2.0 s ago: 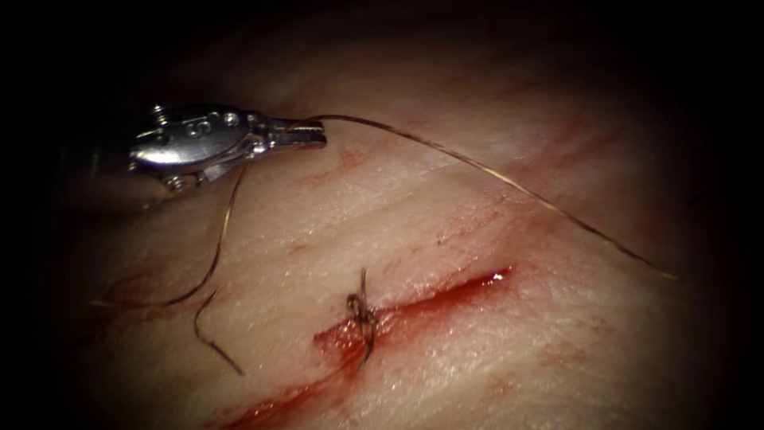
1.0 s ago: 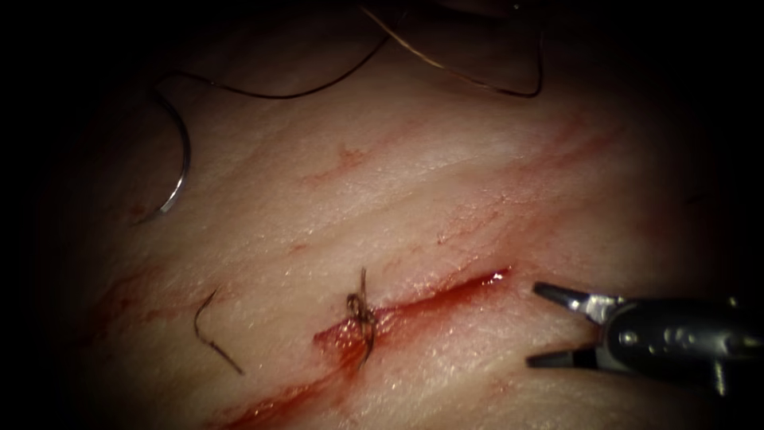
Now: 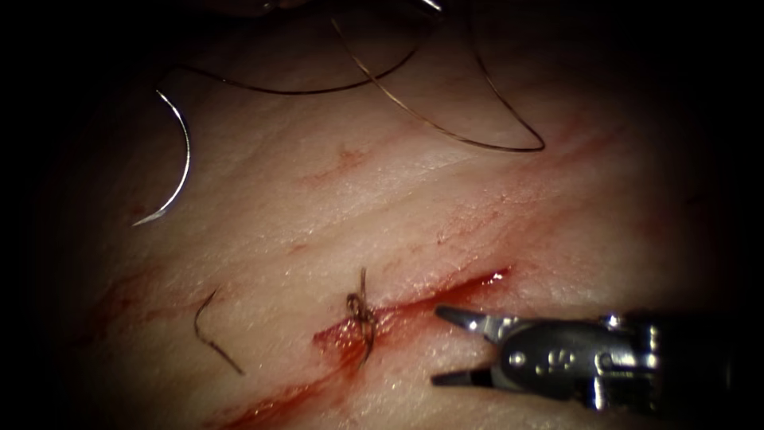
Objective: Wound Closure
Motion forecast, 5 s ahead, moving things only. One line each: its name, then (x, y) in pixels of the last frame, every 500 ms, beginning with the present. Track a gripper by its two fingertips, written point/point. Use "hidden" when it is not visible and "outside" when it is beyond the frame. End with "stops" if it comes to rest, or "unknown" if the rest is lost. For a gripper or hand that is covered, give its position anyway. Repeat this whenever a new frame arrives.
curved suture needle: (174, 164) (174, 164) (174, 164) (174, 164) (175, 163) (179, 159) (183, 155) (196, 156) (240, 173) (259, 183) (268, 181)
brown suture thread: (384, 81) (380, 82) (377, 84) (375, 84) (374, 87) (378, 96) (385, 106) (430, 129) (473, 159) (450, 134) (435, 136)
left gripper: (418, 0)/(441, 11) (227, 81)/(263, 203) (165, 139)/(221, 224) (174, 143)/(224, 195) (169, 152)/(212, 200) (182, 165)/(208, 194) (195, 178)/(204, 189) (206, 185)/(217, 197) (247, 207)/(260, 223) (265, 212)/(278, 229) (274, 211)/(294, 228)
right gripper: (436, 311)/(431, 381) (448, 308)/(443, 377) (450, 307)/(445, 376) (447, 309)/(441, 378) (443, 311)/(438, 382) (446, 315)/(441, 386) (448, 319)/(443, 390) (414, 314)/(405, 390) (304, 244)/(284, 330) (309, 156)/(272, 225) (296, 132)/(255, 191)

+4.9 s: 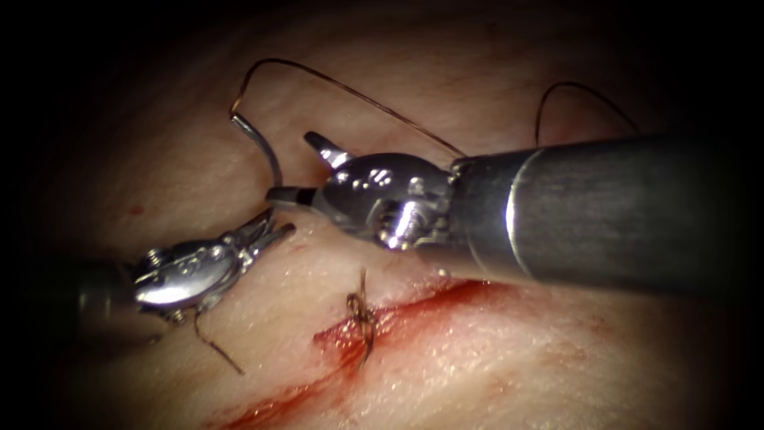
curved suture needle: (267, 182) (270, 179) (265, 203) (260, 225) (258, 230) (257, 235) (260, 231) (251, 220) (251, 221) (245, 227) (245, 228)
brown suture thread: (436, 134) (430, 143) (424, 147) (412, 165) (409, 166) (406, 167) (411, 172) (408, 186) (408, 179) (424, 173) (424, 173)
left gripper: (273, 210)/(294, 228) (275, 216)/(294, 226) (270, 211)/(289, 223) (266, 211)/(286, 225) (257, 217)/(295, 253) (247, 223)/(303, 282) (250, 248)/(290, 298) (277, 260)/(289, 275) (278, 265)/(289, 279) (265, 278)/(276, 290) (264, 279)/(275, 291)
right gripper: (306, 135)/(266, 195) (255, 118)/(212, 176) (260, 122)/(216, 178) (261, 121)/(216, 177) (301, 111)/(254, 168) (341, 102)/(291, 159) (342, 117)/(293, 175) (328, 142)/(282, 201) (291, 178)/(250, 239) (238, 171)/(198, 231) (238, 166)/(198, 225)

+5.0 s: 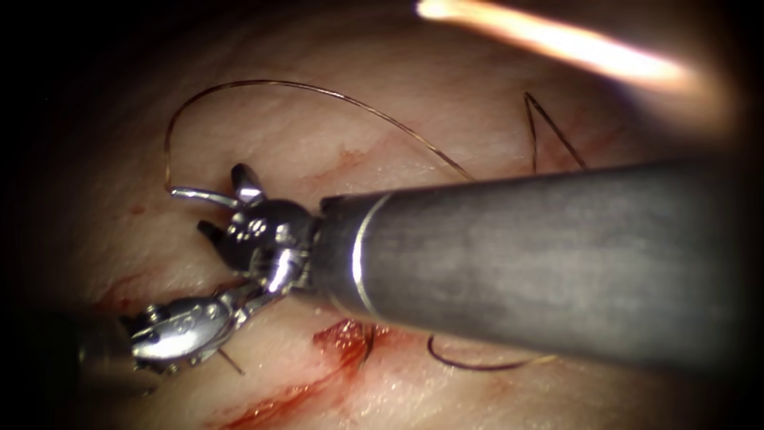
curved suture needle: (245, 228) (286, 229) (383, 231) (488, 251) (564, 288) (568, 298) (556, 293) (550, 292) (542, 294) (535, 296) (537, 299)
brown suture thread: (424, 173) (449, 173) (497, 173) (539, 180) (560, 195) (561, 198) (561, 194) stops
left gripper: (264, 279)/(275, 291) (257, 270)/(278, 302) (242, 240)/(288, 323) (280, 230)/(319, 344) (335, 223)/(340, 334) (310, 197)/(313, 306) (303, 203)/(305, 312) (299, 207)/(299, 316) (300, 209)/(300, 318) (302, 213)/(302, 323) (303, 214)/(304, 324)
right gripper: (238, 166)/(198, 225) (262, 165)/(246, 193) (356, 158)/(341, 184) (458, 170)/(451, 198) (534, 206)/(535, 237) (538, 218)/(539, 248) (529, 212)/(530, 241) (523, 209)/(522, 239) (513, 211)/(512, 241) (507, 212)/(506, 242) (507, 216)/(507, 245)

